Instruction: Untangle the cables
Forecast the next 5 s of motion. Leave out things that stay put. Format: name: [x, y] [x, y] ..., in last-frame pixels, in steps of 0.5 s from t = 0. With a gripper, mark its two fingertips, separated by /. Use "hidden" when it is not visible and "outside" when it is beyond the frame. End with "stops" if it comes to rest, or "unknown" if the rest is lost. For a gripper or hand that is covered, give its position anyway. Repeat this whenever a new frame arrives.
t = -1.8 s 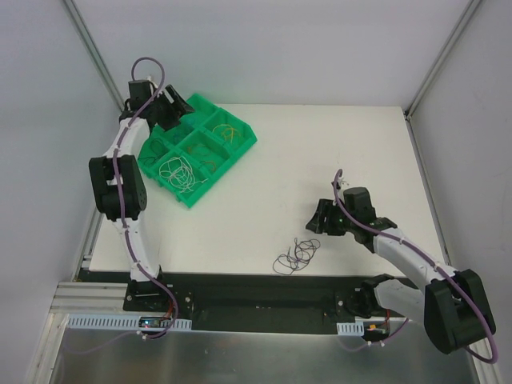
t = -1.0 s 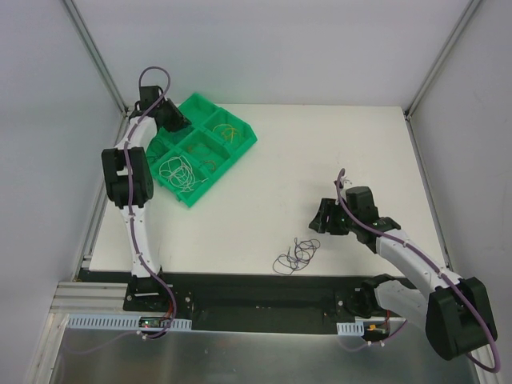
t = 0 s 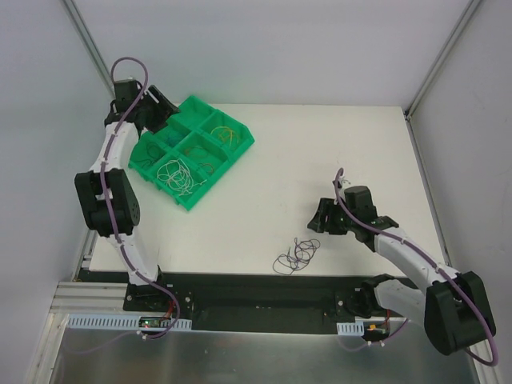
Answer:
black cable: [294, 257] [294, 257] [293, 257] [290, 258] [296, 240] [300, 231] [299, 233] [299, 233] [298, 233] [298, 225] [309, 218]
grey-brown cable: [302, 253] [302, 253] [301, 254] [298, 255] [309, 233] [314, 225] [311, 229] [311, 229] [310, 230] [317, 228] [323, 224]
robot's left gripper: [168, 122]/[179, 110] [241, 175]/[255, 173] [282, 237]/[292, 240] [293, 246]/[294, 246] [275, 220]/[275, 221] [239, 179]/[239, 179] [263, 201]/[275, 205] [294, 214]/[302, 217] [299, 227]/[301, 227] [277, 197]/[277, 197] [214, 147]/[214, 147]
robot's right gripper: [309, 225]/[322, 226] [304, 246]/[317, 245] [303, 249]/[314, 249] [304, 247]/[308, 248] [319, 229]/[319, 229] [325, 219]/[326, 219] [315, 222]/[324, 222] [315, 227]/[324, 228] [312, 228]/[324, 229] [326, 230]/[326, 230] [328, 224]/[336, 226]

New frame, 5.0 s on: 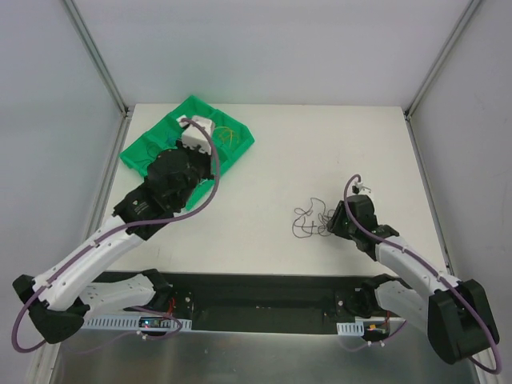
black cable: [309, 218] [309, 216] [309, 216] [309, 217] [305, 212] [294, 210] [294, 209] [294, 207] [280, 176] [275, 177] [278, 180]
grey-brown cable: [323, 224] [322, 223] [323, 224] [323, 224] [315, 214] [297, 212] [299, 211] [300, 210] [299, 190] [281, 205] [291, 206]
robot's left gripper: [213, 146]/[213, 147] [248, 153]/[263, 163] [297, 188]/[311, 196] [313, 207]/[317, 209] [309, 204]/[309, 204] [304, 198]/[304, 199] [303, 198]/[303, 198] [307, 197]/[307, 198] [279, 158]/[280, 158] [284, 161]/[284, 162] [286, 165]/[287, 165]
robot's right gripper: [328, 224]/[336, 227] [323, 226]/[341, 231] [332, 219]/[350, 225] [329, 226]/[347, 232] [323, 227]/[341, 233] [315, 218]/[331, 223] [307, 215]/[323, 216] [298, 210]/[312, 212] [323, 206]/[339, 212] [302, 201]/[319, 200] [291, 206]/[305, 201]

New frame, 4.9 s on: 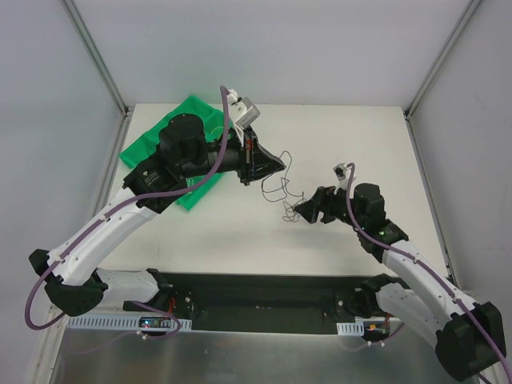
black cable: [278, 179] [278, 183] [258, 153] [244, 138] [194, 155] [165, 153] [146, 153] [146, 156] stops
grey-brown cable: [292, 207] [286, 195] [292, 180] [327, 192] [331, 191] [333, 191] [334, 191] [336, 191] [338, 190] [326, 188] [293, 196]
robot's left gripper: [285, 164]/[285, 165] [288, 164]/[288, 165] [254, 131]/[254, 132] [246, 119]/[247, 119] [188, 122]/[188, 122] [140, 123]/[141, 123] [139, 136]/[140, 136] [138, 146]/[148, 139] [155, 133]/[170, 121] [227, 143]/[240, 138] [227, 144]/[239, 139]
robot's right gripper: [295, 207]/[310, 203] [282, 196]/[291, 196] [307, 199]/[314, 200] [315, 198]/[330, 201] [309, 209]/[325, 209] [310, 209]/[326, 208] [312, 212]/[328, 211] [313, 213]/[330, 212] [339, 197]/[356, 203] [339, 183]/[353, 190] [294, 201]/[294, 201]

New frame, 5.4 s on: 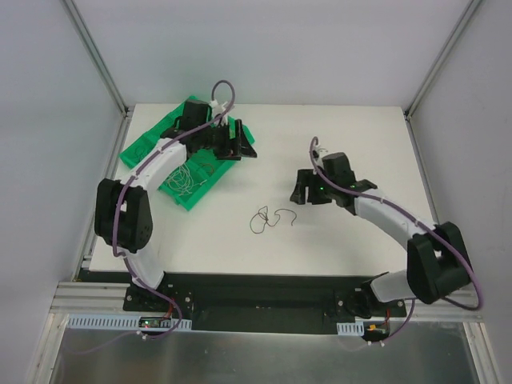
grey-brown cable: [269, 218] [265, 219] [262, 219] [260, 217] [259, 217] [259, 217] [256, 209] [243, 150] [225, 115] [201, 107] [193, 107]
robot's left gripper: [243, 157]/[258, 155] [266, 206]/[290, 214] [255, 211]/[278, 216] [268, 212]/[269, 213] [255, 199]/[281, 209] [248, 205]/[274, 212] [259, 214]/[262, 215] [258, 175]/[258, 175] [218, 87]/[218, 87] [193, 102]/[194, 102] [187, 107]/[195, 98]
robot's right gripper: [291, 199]/[308, 198] [322, 208]/[340, 210] [326, 211]/[343, 214] stops

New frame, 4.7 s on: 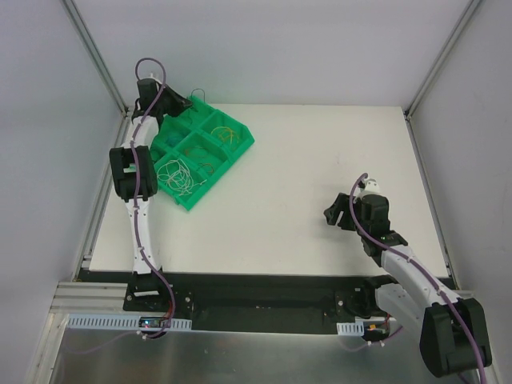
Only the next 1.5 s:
grey-brown cable: [194, 105] [193, 109] [193, 113] [192, 117]
robot's left gripper: [193, 102]/[193, 102] [182, 99]/[193, 88] [190, 116]/[206, 105] [208, 160]/[226, 173]
robot's right gripper: [326, 211]/[343, 214] [324, 212]/[341, 215] [324, 208]/[342, 209] [344, 198]/[369, 201]

